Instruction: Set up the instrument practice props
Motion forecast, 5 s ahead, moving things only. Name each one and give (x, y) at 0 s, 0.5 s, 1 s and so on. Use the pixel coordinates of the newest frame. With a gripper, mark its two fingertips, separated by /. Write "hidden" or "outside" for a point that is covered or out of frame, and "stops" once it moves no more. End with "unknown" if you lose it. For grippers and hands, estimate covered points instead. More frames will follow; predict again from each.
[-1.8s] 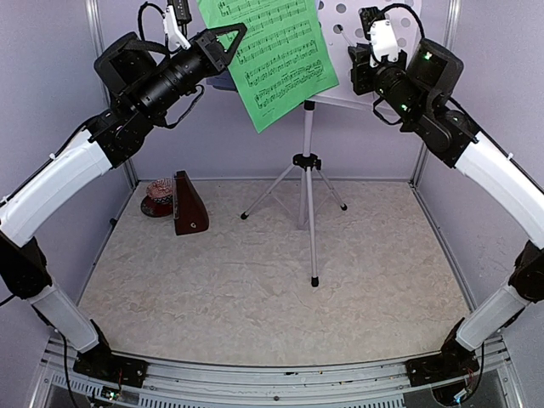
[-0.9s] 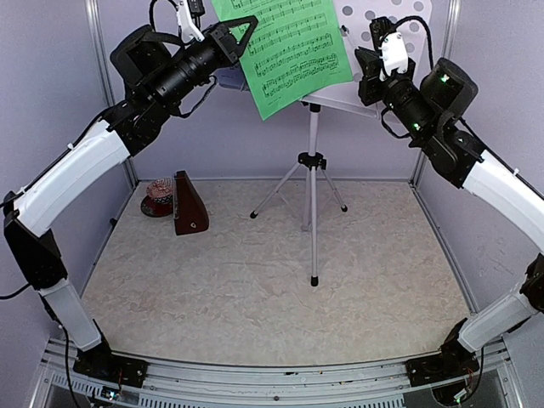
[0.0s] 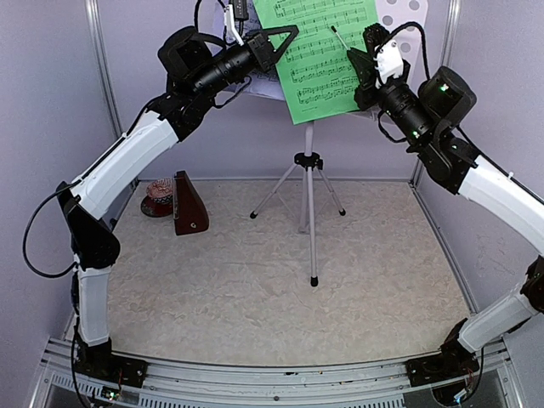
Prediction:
green sheet music: (322, 53) (327, 53) (326, 52) (327, 53) (341, 51) (348, 50) (349, 49) (349, 53) (357, 56) (363, 57) (362, 59)
robot's left gripper: (295, 30)/(295, 30) (301, 32)/(301, 32) (286, 48)/(295, 49) (288, 44)/(290, 44) (297, 30)/(297, 30) (311, 42)/(311, 42) (310, 46)/(313, 47) (310, 59)/(320, 62) (317, 51)/(317, 51) (320, 53)/(320, 53) (321, 60)/(321, 60)
robot's right gripper: (348, 53)/(348, 52) (336, 60)/(350, 52) (350, 59)/(369, 50) (383, 56)/(408, 51) (402, 55)/(421, 55) (389, 58)/(408, 57) (400, 57)/(401, 57) (396, 66)/(396, 66) (396, 82)/(396, 82) (389, 85)/(400, 84) (401, 55)/(414, 55)

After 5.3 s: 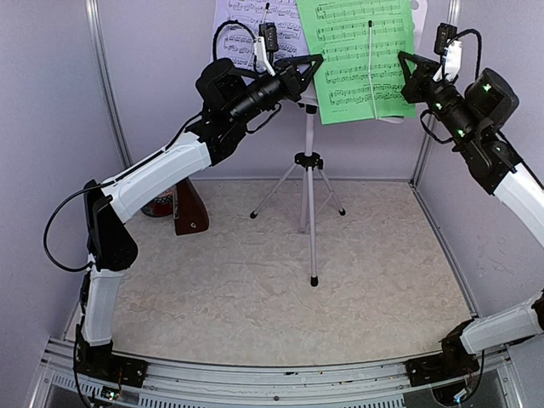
robot's left gripper: (320, 59)/(320, 59) (313, 61)/(319, 62) (306, 66)/(315, 68) (308, 73)/(320, 74) (308, 78)/(319, 79) (313, 81)/(316, 81) (305, 64)/(317, 64) (310, 80)/(324, 81) (316, 72)/(316, 72) (318, 67)/(318, 67) (313, 65)/(313, 65)
robot's right gripper: (401, 54)/(402, 54) (398, 64)/(399, 64) (398, 66)/(398, 66) (399, 66)/(399, 66) stops

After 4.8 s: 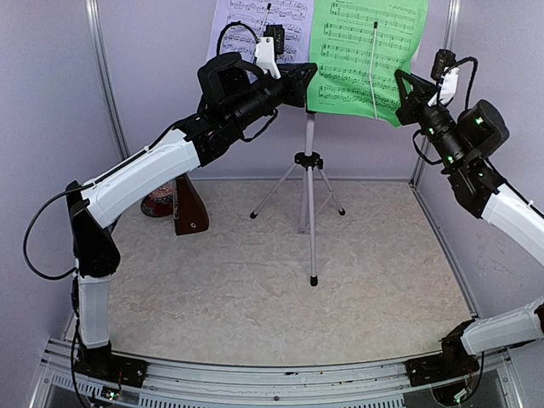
robot's left gripper: (313, 67)/(313, 67) (313, 60)/(313, 60) (314, 57)/(314, 57) (312, 54)/(312, 54) (310, 53)/(310, 53) (309, 55)/(309, 55) (293, 55)/(310, 57) (276, 45)/(304, 49) (249, 66)/(274, 69) (230, 67)/(256, 70) (171, 47)/(189, 44)
robot's right gripper: (399, 72)/(399, 72) (398, 69)/(398, 69) (399, 65)/(399, 65) (396, 64)/(396, 64) (393, 64)/(393, 64) (394, 59)/(394, 59) (393, 56)/(416, 54) (410, 46)/(442, 45) (400, 76)/(428, 73) (401, 82)/(428, 78) (397, 94)/(423, 89)

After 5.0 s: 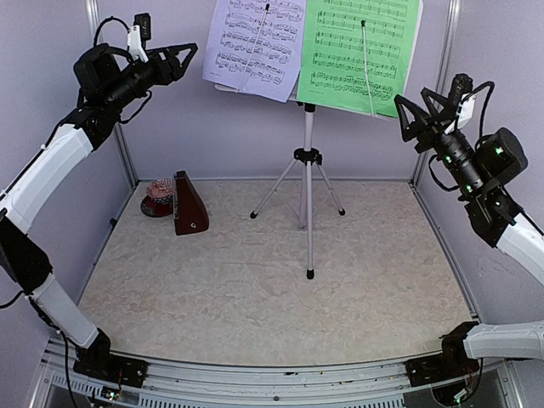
robot's left gripper: (179, 49)/(196, 47) (197, 46)/(209, 46) (204, 53)/(213, 53) (211, 75)/(213, 75) (204, 72)/(213, 72) (204, 49)/(211, 50) (213, 55)/(213, 55) (219, 68)/(219, 68) (200, 69)/(216, 67) (177, 102)/(200, 95) (202, 188)/(229, 188)
robot's right gripper: (397, 96)/(423, 90) (394, 105)/(420, 98) (393, 107)/(419, 100) (392, 108)/(417, 101) (391, 108)/(416, 101) (391, 108)/(416, 101) (390, 108)/(416, 102) (390, 108)/(416, 102) (384, 114)/(414, 106) (385, 136)/(413, 125) (352, 209)/(376, 200)

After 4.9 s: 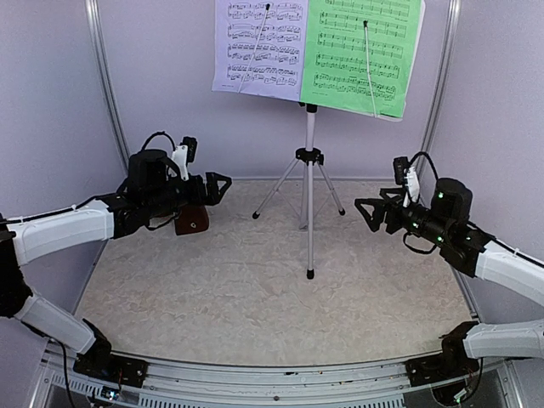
brown wooden metronome: (189, 207) (189, 207) (189, 207) (189, 207) (189, 207) (189, 207) (202, 216) (216, 237) (231, 251) stops
robot's left gripper: (202, 180)/(229, 180) (194, 235)/(223, 234) (169, 232)/(198, 224) (152, 196)/(180, 182) (168, 172)/(194, 161) (172, 179)/(194, 172) (182, 183)/(196, 180) (199, 208)/(214, 206) (212, 227)/(241, 224) (144, 196)/(165, 183) (207, 209)/(220, 204)
robot's right gripper: (357, 201)/(381, 192) (341, 246)/(365, 237) (341, 250)/(364, 241) (341, 250)/(364, 241) (341, 248)/(365, 240) (341, 244)/(364, 236) (340, 243)/(364, 234) (336, 234)/(358, 225) (313, 235)/(333, 223) (294, 250)/(313, 233) (254, 287)/(262, 279)

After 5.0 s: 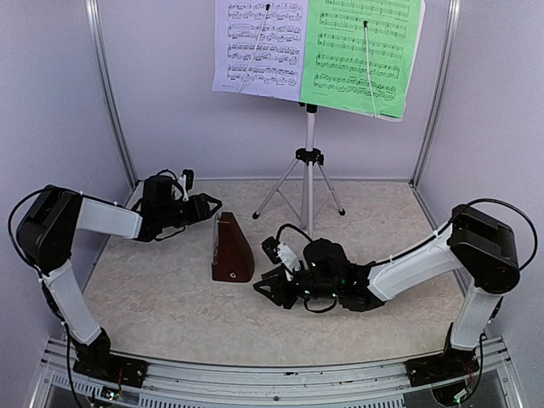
brown wooden metronome: (231, 251) (232, 256) (235, 268) (245, 281) (259, 291) (274, 296) (277, 297) (277, 297) (278, 296) stops
robot's left gripper: (207, 209)/(220, 204) (222, 232)/(233, 231) (220, 249)/(230, 249) (224, 274)/(234, 275) (232, 296)/(242, 298) (257, 313)/(268, 320) (229, 302)/(248, 321) (244, 308)/(258, 332) (252, 303)/(263, 323) (253, 305)/(262, 321) (257, 301)/(266, 318)
robot's right gripper: (254, 287)/(262, 279) (225, 288)/(229, 283) (246, 300)/(259, 287) (253, 292)/(267, 271) (265, 290)/(281, 270) (263, 289)/(283, 269) (260, 281)/(286, 261) (260, 281)/(285, 264) (261, 282)/(283, 266) (262, 282)/(282, 267) (264, 278)/(282, 265)

